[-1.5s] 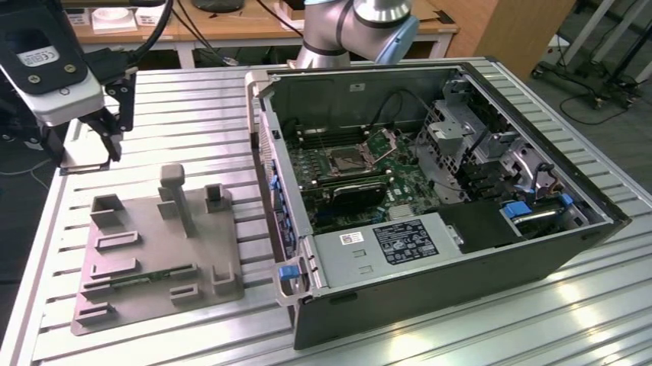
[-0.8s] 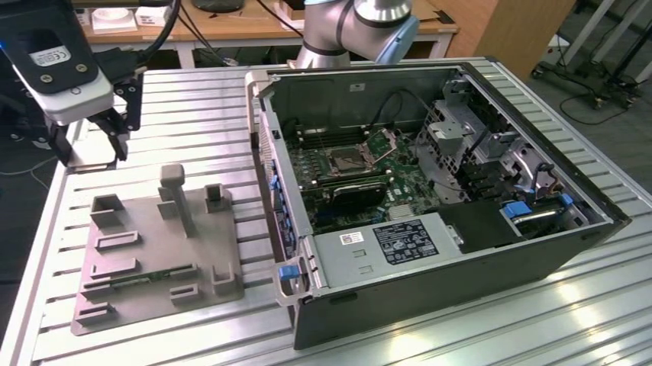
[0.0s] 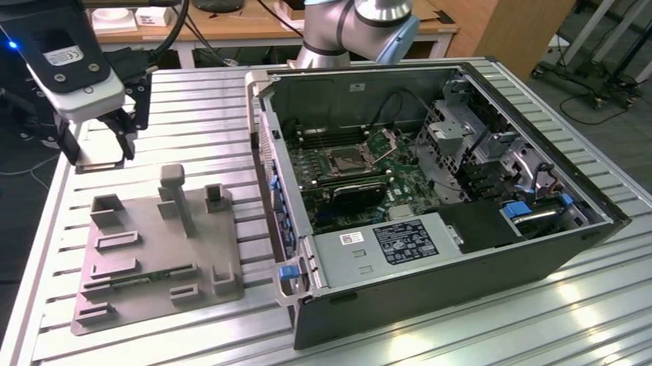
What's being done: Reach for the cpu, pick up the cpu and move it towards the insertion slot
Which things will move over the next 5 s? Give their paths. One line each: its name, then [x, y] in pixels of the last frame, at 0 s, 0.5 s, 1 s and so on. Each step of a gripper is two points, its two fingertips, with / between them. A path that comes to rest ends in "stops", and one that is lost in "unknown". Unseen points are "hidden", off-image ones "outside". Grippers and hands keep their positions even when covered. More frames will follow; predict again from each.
silver square CPU: [99, 154] [103, 153] [108, 152] [112, 152] [116, 151] [120, 151] [124, 151] [128, 150] [133, 150] [138, 149] [142, 149]
gripper: [131, 151]/[84, 155] [135, 151]/[89, 155] [140, 150]/[94, 154] [144, 150]/[99, 154] [148, 149]/[103, 153] [152, 149]/[107, 153] [155, 149]/[111, 152] [159, 148]/[115, 152] [163, 148]/[119, 152] [167, 148]/[123, 151] [172, 147]/[128, 151]

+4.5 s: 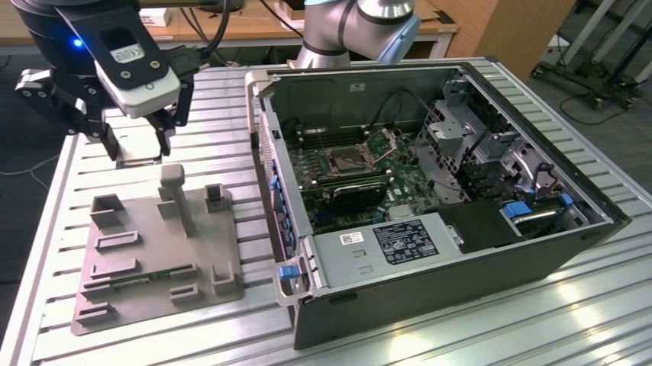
silver square CPU: [138, 149] [142, 149] [147, 149] [151, 148] [156, 148] [160, 147] [163, 147] [165, 146] stops
gripper: [167, 148]/[123, 151] [172, 147]/[128, 151] [176, 147]/[133, 150] [180, 146]/[137, 150] [184, 146]/[141, 150] [188, 146]/[146, 149] [192, 145]/[150, 149] [193, 145]/[150, 149] [194, 145]/[152, 149] stops

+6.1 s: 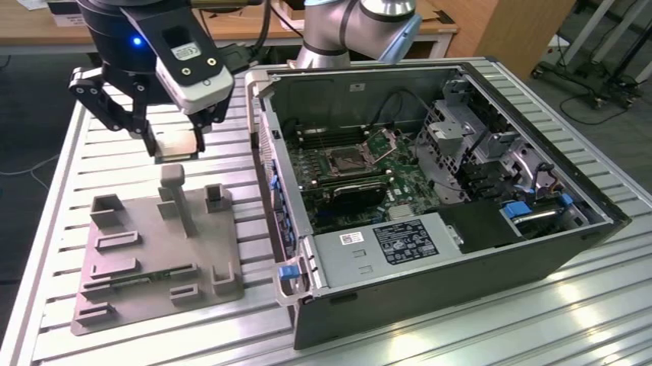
silver square CPU: [175, 145] [178, 145] [180, 144] [182, 144] [184, 144] [186, 144] [188, 144] [189, 144] stops
gripper: [202, 144]/[161, 148] [205, 144]/[163, 148] [207, 144]/[166, 147] [210, 143]/[169, 147] [212, 143]/[171, 147] [213, 143]/[172, 147] [214, 143]/[173, 147] [215, 143]/[174, 147] stops

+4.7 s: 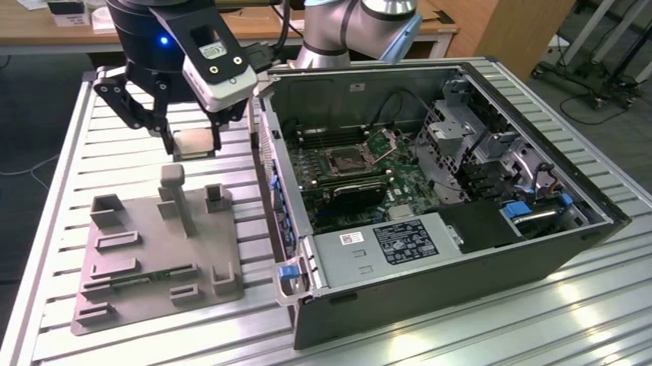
silver square CPU: [193, 143] [194, 143] [196, 143] [197, 142] [199, 142] [200, 142] [202, 142] [203, 142] [205, 142] stops
gripper: [219, 143]/[178, 146] [220, 143]/[180, 146] [221, 142]/[181, 146] [223, 142]/[183, 146] [225, 142]/[185, 146] [226, 142]/[186, 145] [227, 142]/[187, 145] [228, 142]/[189, 145] [230, 142]/[190, 145] stops

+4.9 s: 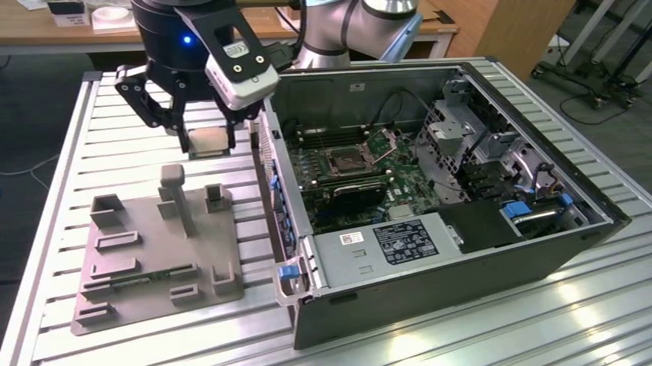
silver square CPU: [208, 141] [211, 141] [214, 141] [218, 140] [222, 140] [226, 140] [228, 139] [231, 139] [234, 139] stops
gripper: [233, 141]/[193, 145] [236, 141]/[197, 144] [239, 141]/[200, 144] [242, 141]/[203, 144] [247, 140]/[208, 143] [250, 140]/[211, 143] [252, 140]/[214, 143] [254, 139]/[216, 143] [257, 139]/[219, 142] [260, 139]/[223, 142] [263, 139]/[225, 142]

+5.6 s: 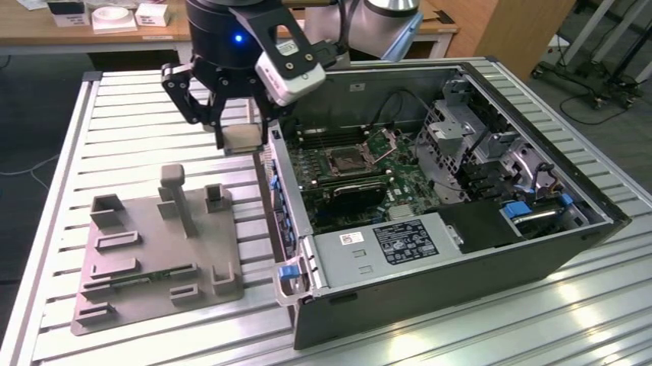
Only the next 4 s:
silver square CPU: [241, 138] [243, 138] [245, 138] [247, 138] [249, 138] [251, 137] [254, 137] stops
gripper: [265, 138]/[228, 142] [267, 138]/[229, 141] [268, 138]/[231, 141] [269, 138]/[232, 141] [272, 138]/[235, 141] [274, 138]/[237, 141] [276, 137]/[239, 140] stops

